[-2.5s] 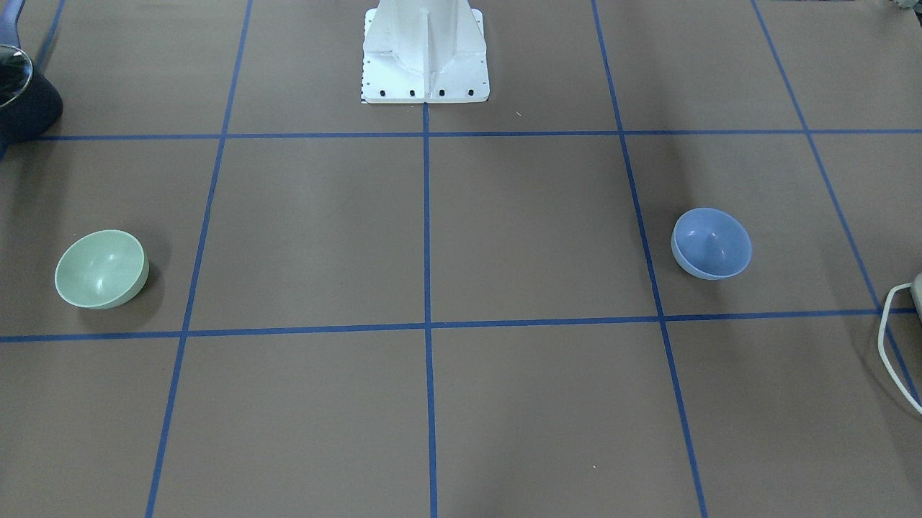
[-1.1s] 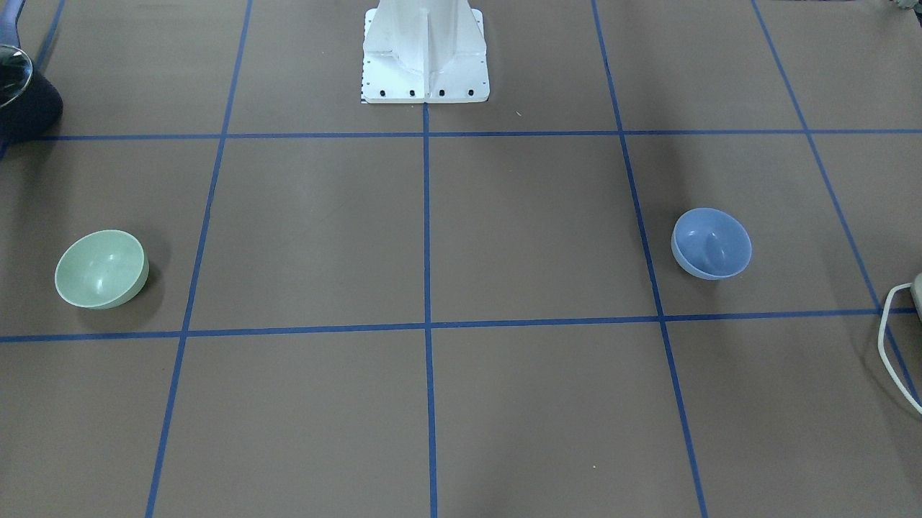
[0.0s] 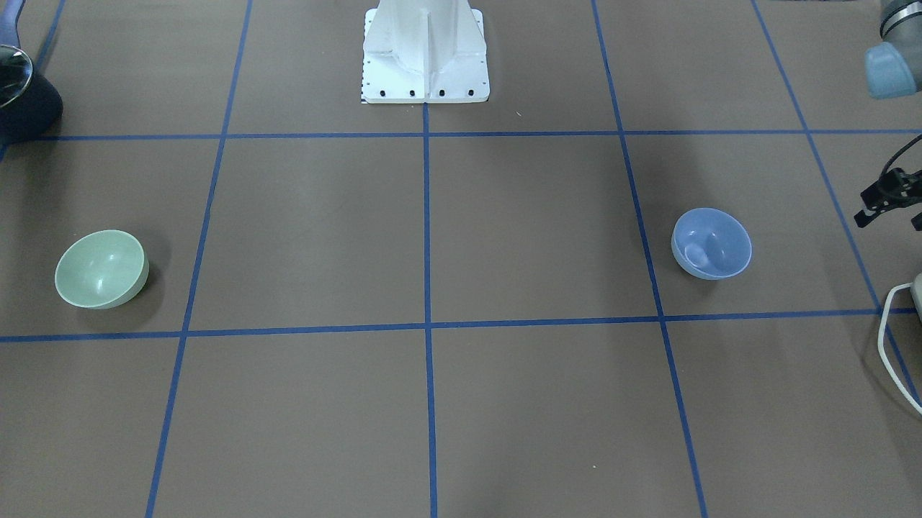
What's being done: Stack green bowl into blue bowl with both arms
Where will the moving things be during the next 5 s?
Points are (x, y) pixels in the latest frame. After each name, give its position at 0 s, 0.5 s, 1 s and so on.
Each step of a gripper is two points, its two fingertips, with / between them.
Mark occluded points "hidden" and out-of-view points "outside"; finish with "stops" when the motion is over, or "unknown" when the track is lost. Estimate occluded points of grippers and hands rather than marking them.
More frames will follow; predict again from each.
blue bowl: (712, 243) (712, 243) (712, 243) (710, 244) (700, 244) (649, 241) (523, 246) (430, 247) (418, 243) stops
robot's left gripper: (912, 227)/(859, 224) (819, 238)/(769, 233) (779, 248)/(735, 243) (757, 255)/(737, 252) (739, 250)/(738, 250) (695, 251)/(694, 251) (551, 249)/(549, 249) (464, 245)/(462, 245) (457, 242)/(455, 242) (459, 242)/(457, 242) (469, 242)/(451, 242)

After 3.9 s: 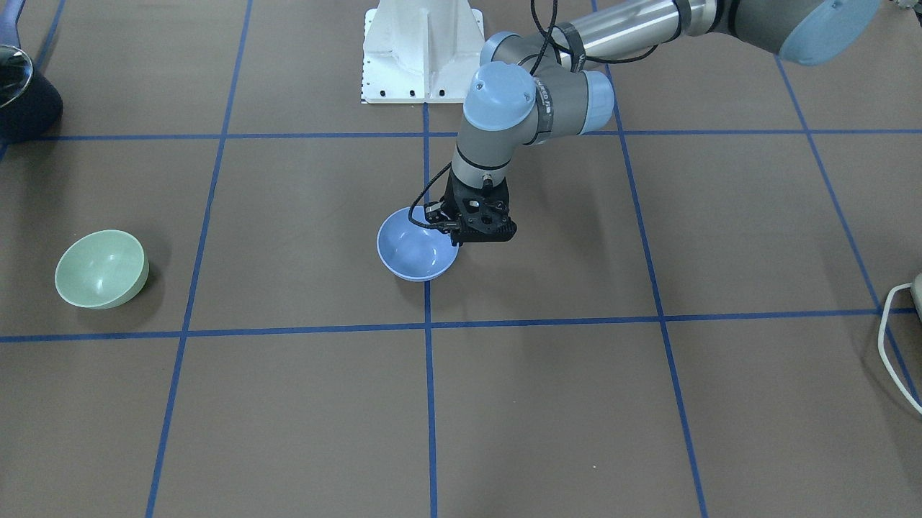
green bowl: (101, 269) (101, 269) (101, 269) (101, 269) (101, 269) (101, 269) (101, 269) (101, 269) (101, 269) (123, 272) (158, 277)
robot's left gripper: (457, 242)/(455, 242) (459, 242)/(457, 242) (466, 242)/(454, 242) (518, 234)/(467, 230) (690, 245)/(631, 239) (907, 229)/(842, 216) outside outside stops
robot's right gripper: outside outside outside outside outside outside (22, 253)/outside (74, 275)/(13, 282) (86, 277)/(33, 283) (72, 280)/(54, 282) (71, 279)/(68, 279)

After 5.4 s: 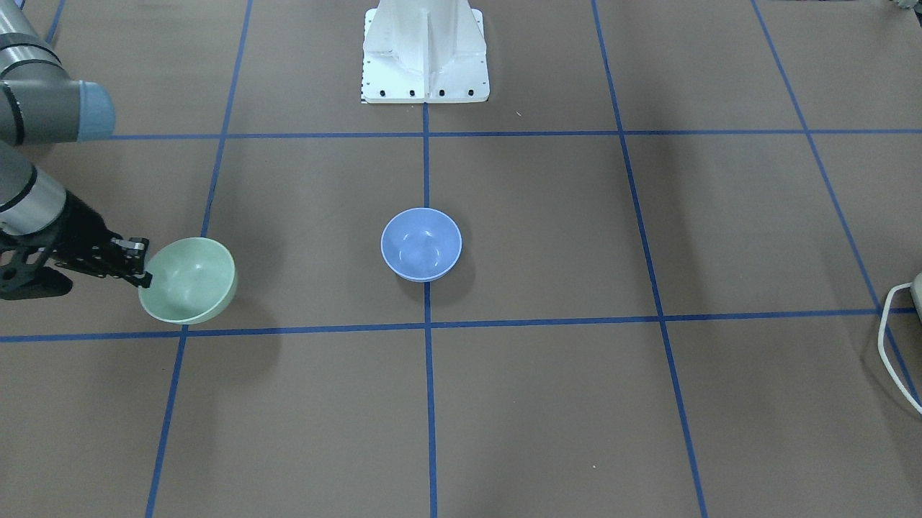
green bowl: (189, 281) (309, 257) (424, 235) (423, 236) stops
robot's right gripper: (149, 282)/(147, 282) (332, 252)/(330, 252) (384, 230)/(381, 230) (384, 230)/(381, 230) (383, 231)/(380, 231) (382, 233)/(380, 232) (391, 241)/(358, 238) (339, 271)/(285, 267) (162, 309)/(98, 310) outside outside

